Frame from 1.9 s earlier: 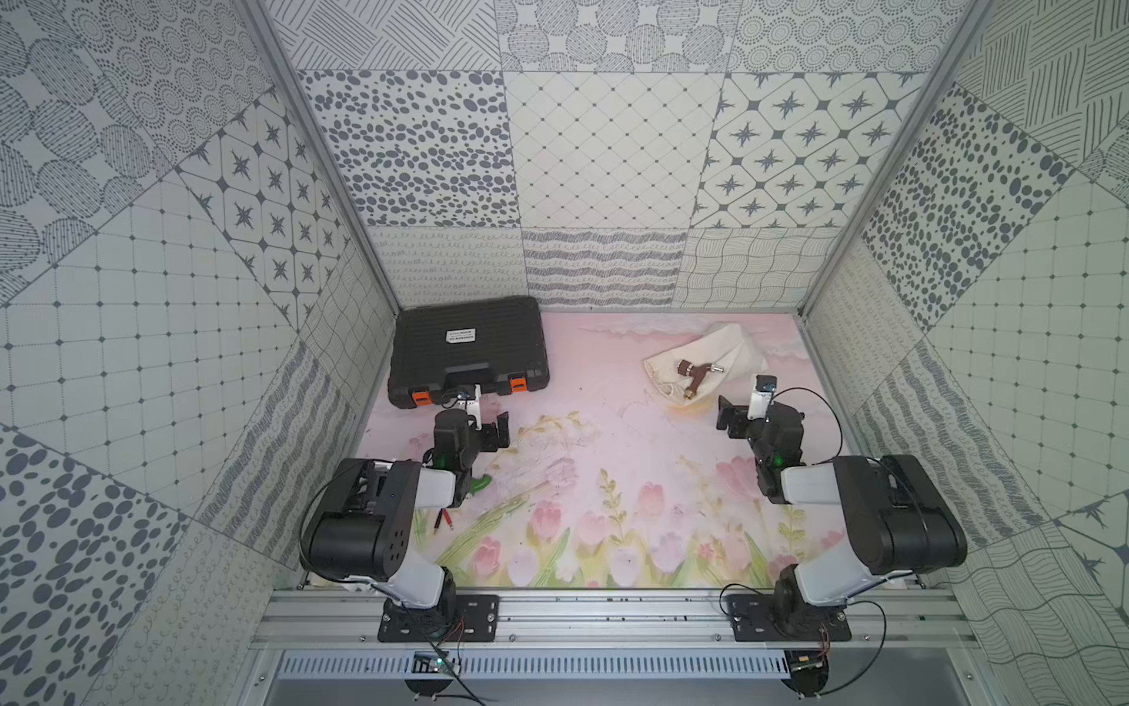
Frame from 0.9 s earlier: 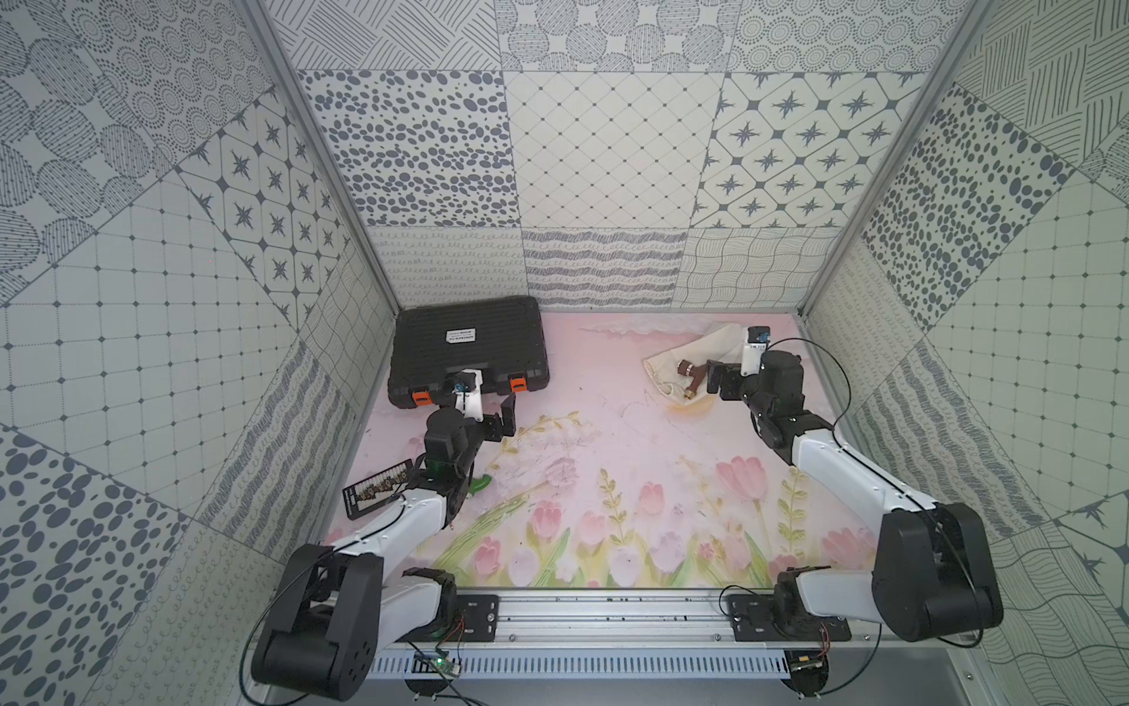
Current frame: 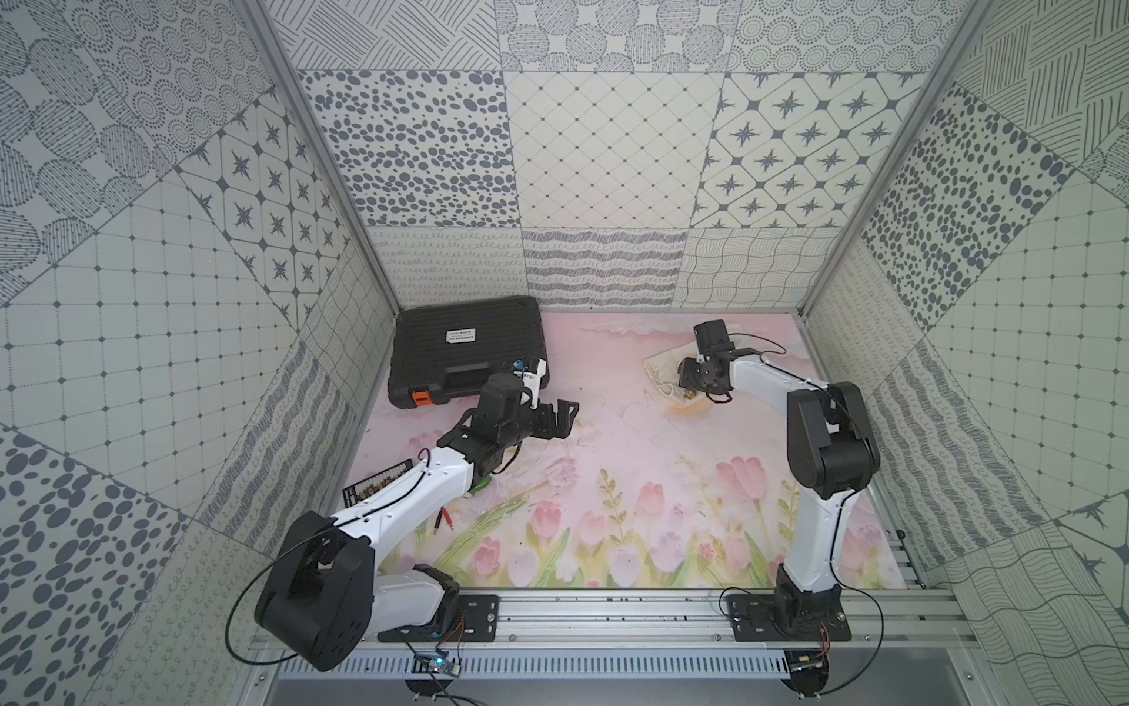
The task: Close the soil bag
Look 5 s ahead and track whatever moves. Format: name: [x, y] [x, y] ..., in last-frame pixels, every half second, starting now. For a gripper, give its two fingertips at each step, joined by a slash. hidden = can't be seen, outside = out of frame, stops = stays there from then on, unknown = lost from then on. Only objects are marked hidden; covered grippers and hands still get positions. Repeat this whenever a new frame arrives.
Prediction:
cream cloth drawstring bag: [704, 364] [704, 364] [704, 364] [704, 364] [704, 364] [704, 364] [695, 367] [677, 392] [675, 391] [672, 391] [641, 388]
dark red tap fitting: [697, 374] [695, 374] [767, 409] [774, 441] hidden hidden [776, 454] hidden hidden hidden [776, 454]
robot's left gripper: [540, 397]/[577, 404] [538, 401]/[576, 407] [533, 404]/[571, 410] [532, 405]/[570, 410] [532, 407]/[570, 411] [530, 410]/[569, 414] [539, 411]/[577, 417] [583, 405]/[612, 425] [629, 385]/[649, 420] [645, 400]/[650, 414] [618, 367]/[619, 367]
robot's right gripper: [685, 378]/[705, 382] [690, 381]/[697, 383] [768, 416]/[776, 421] [757, 443]/[780, 454] [661, 378]/[687, 375] [665, 383]/[668, 383] [663, 373]/[663, 373] [675, 406]/[675, 406] [676, 406]/[676, 406] [674, 404]/[674, 404] [654, 354]/[654, 354]

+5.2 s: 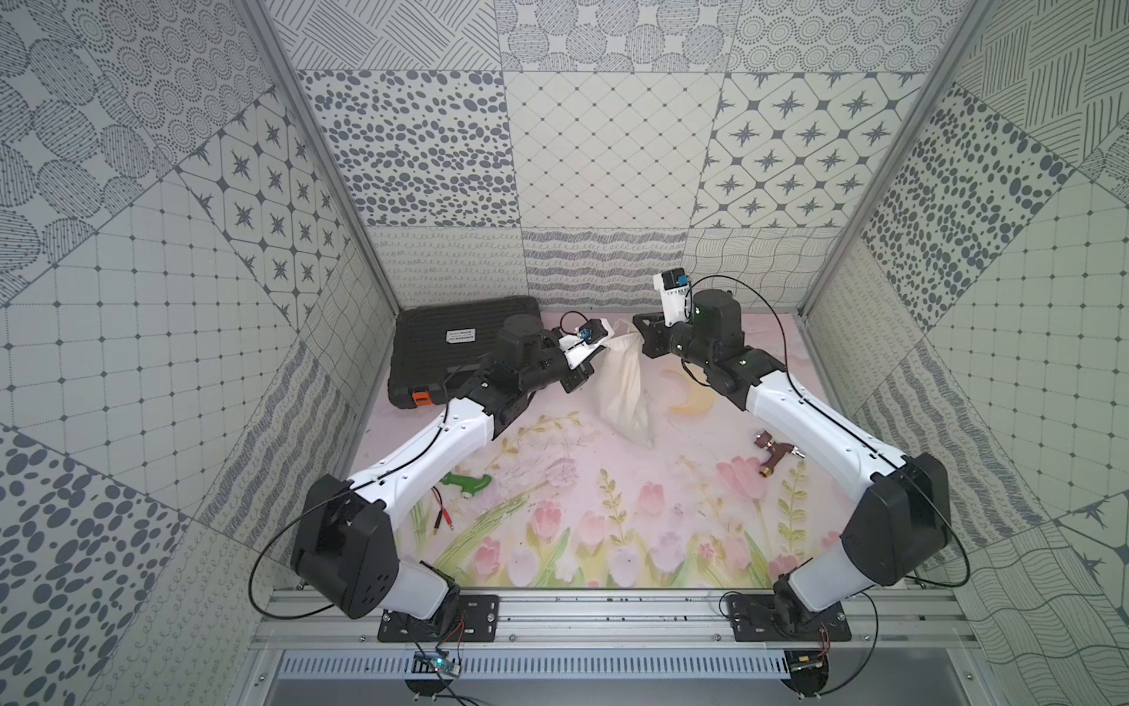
cream cloth drawstring bag: [621, 385] [580, 401] [591, 346] [587, 376] [600, 397] [601, 399] [602, 401] [602, 401] [602, 401] [607, 402] [612, 404]
robot's left gripper: [604, 342]/[604, 342] [592, 367]/[592, 368] [574, 308]/[574, 308] [592, 369]/[592, 370] [616, 451]/[616, 452] [623, 450]/[624, 450] [623, 450]/[623, 451] [623, 451]/[623, 451] [622, 451]/[623, 451] [622, 447]/[623, 447] [617, 436]/[632, 454]
robot's right gripper: [637, 319]/[637, 319] [624, 333]/[624, 333] [614, 278]/[614, 278] [628, 339]/[630, 339] [656, 396]/[673, 392] [644, 432]/[666, 423] [645, 411]/[663, 404] [647, 414]/[658, 409] [652, 410]/[652, 410] [671, 398]/[672, 398] [664, 374]/[664, 374]

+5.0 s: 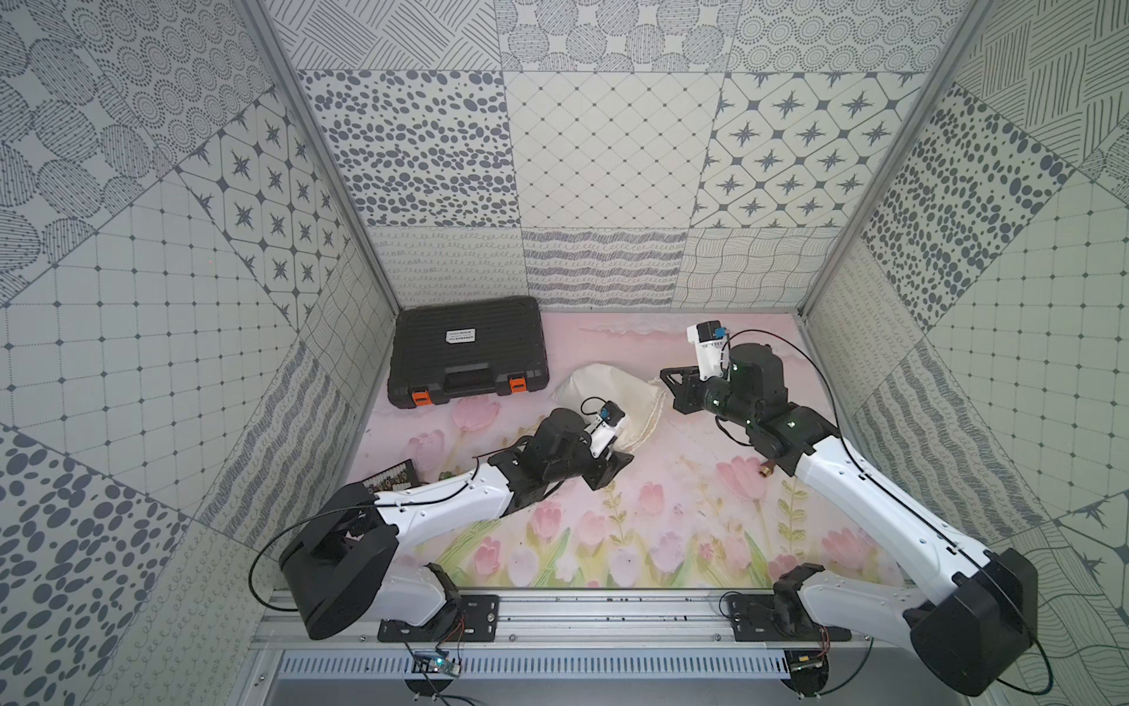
robot's left gripper: [617, 436]/[632, 454] [656, 398]/[672, 418] [674, 389]/[677, 393] [661, 426]/[664, 430] [640, 436]/[644, 440] [633, 432]/[635, 433] [642, 417]/[658, 437] [665, 420]/[666, 422] [651, 434]/[654, 437] [649, 429]/[654, 433] [617, 438]/[630, 448]
robot's right gripper: [664, 374]/[664, 374] [659, 375]/[659, 375] [661, 377]/[661, 377] [671, 373]/[671, 373] [689, 369]/[689, 369] [683, 368]/[683, 368] [667, 362]/[667, 362] [673, 357]/[673, 357] [683, 363]/[683, 363] [710, 342]/[710, 342] [706, 336]/[706, 336]

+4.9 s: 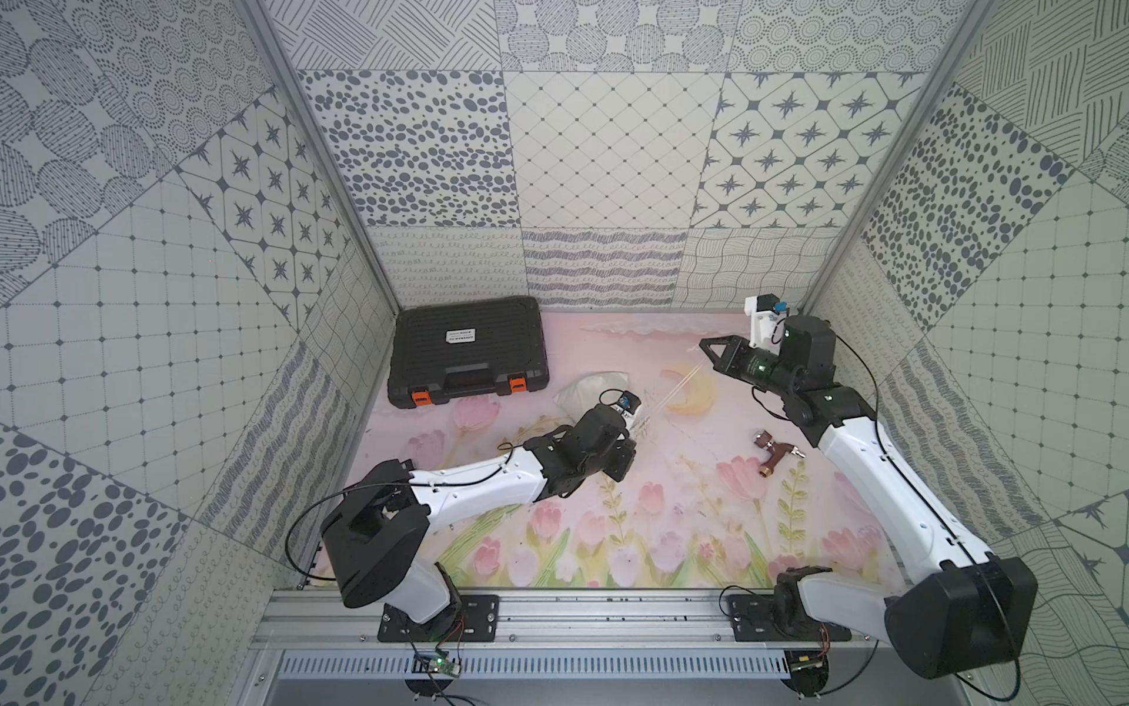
robot's left gripper: [625, 437]/[634, 443] [623, 414]/[649, 435] [674, 397]/[687, 412] [670, 427]/[670, 427] [658, 433]/[659, 434] [657, 428]/[661, 431] [655, 430]/[659, 432] [623, 427]/[626, 429] [607, 423]/[610, 425] stops
robot's right gripper: [705, 342]/[705, 342] [691, 336]/[692, 336] [686, 338]/[687, 338] [697, 355]/[697, 355] [697, 357]/[697, 357] [708, 349]/[708, 349] [709, 353]/[709, 353] [694, 372]/[694, 372] [668, 377]/[682, 382] [626, 424]/[641, 419] [612, 426]/[627, 413]

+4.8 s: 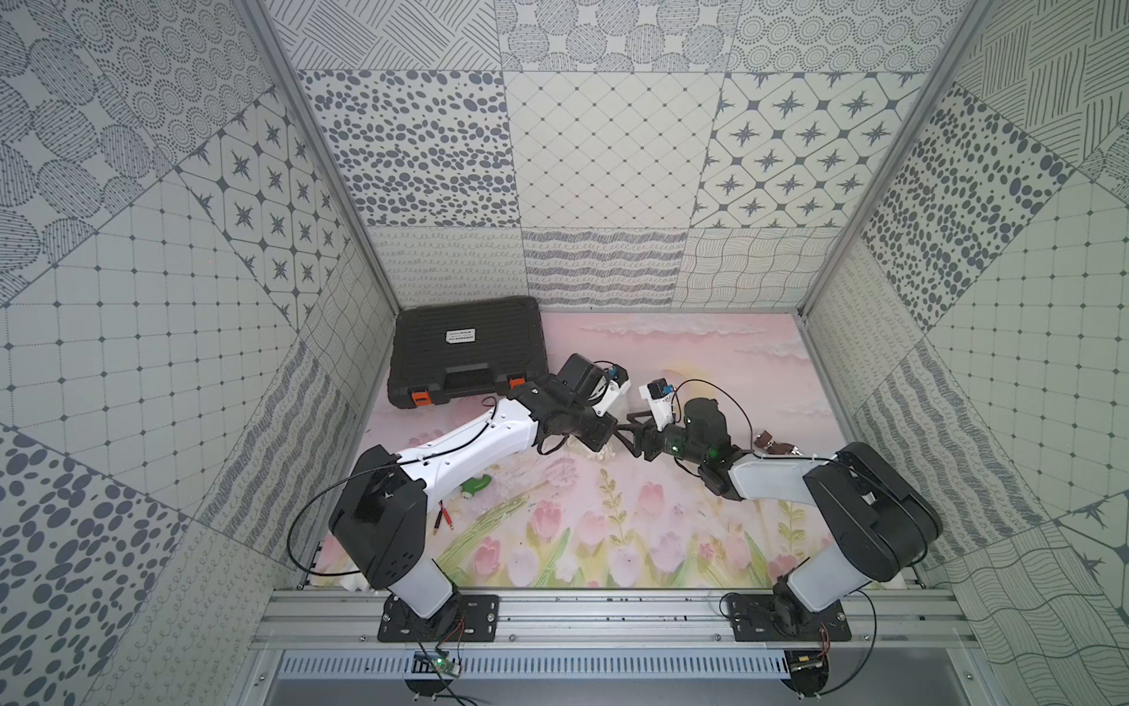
cream cloth drawstring bag: [593, 411] [593, 411] [595, 411] [597, 410] [600, 409] [602, 409] [600, 407] [603, 407] [604, 408] [603, 408] [626, 411]
robot's left gripper: [611, 426]/[613, 428] [611, 427]/[613, 429] [610, 430]/[612, 432] [622, 424]/[625, 426] [622, 425]/[625, 427] [593, 421]/[612, 436] [622, 382]/[640, 397] [652, 386]/[652, 387] [648, 415]/[649, 416] [644, 417]/[647, 419] [604, 457]/[608, 461]
robot's right gripper: [614, 428]/[629, 418] [610, 428]/[625, 414] [616, 411]/[616, 411] [650, 406]/[650, 406] [653, 412]/[653, 412] [652, 366]/[652, 366] [646, 374]/[646, 374] [649, 377]/[650, 377] [662, 392]/[662, 392] [670, 398]/[670, 398] [698, 350]/[698, 350]

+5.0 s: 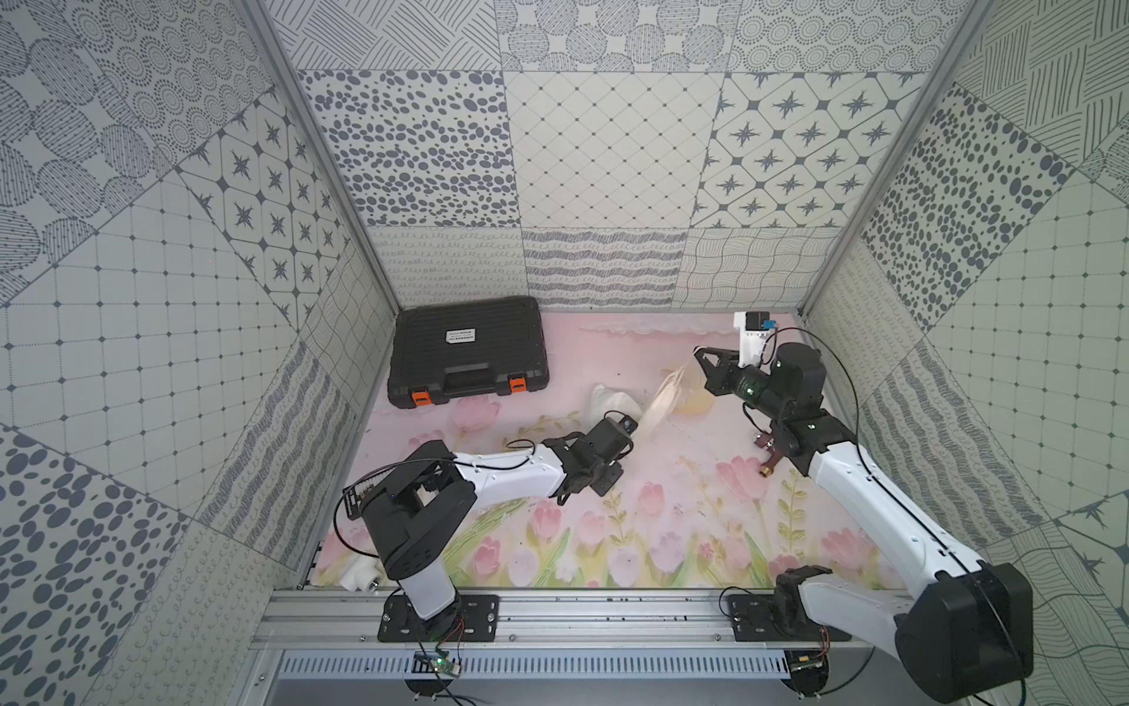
cream cloth drawstring bag: [626, 411] [679, 427] [677, 425] [676, 424] [646, 392] [587, 394] [596, 405] [609, 411] stops
robot's left gripper: [604, 457]/[608, 461] [594, 425]/[613, 445] [646, 418]/[668, 439] [683, 417]/[700, 431] [637, 382]/[637, 382] [571, 402]/[579, 409] [590, 396]/[609, 416] [644, 381]/[660, 405] [660, 380]/[668, 393] [669, 378]/[669, 378] [667, 378]/[667, 378]
robot's right gripper: [698, 350]/[698, 350] [688, 333]/[688, 333] [660, 336]/[660, 336] [662, 336]/[662, 336] [669, 332]/[669, 332] [645, 351]/[645, 350] [643, 377]/[643, 377] [656, 389]/[656, 389] [662, 386]/[662, 386] [664, 386]/[664, 386] [659, 399]/[665, 395]

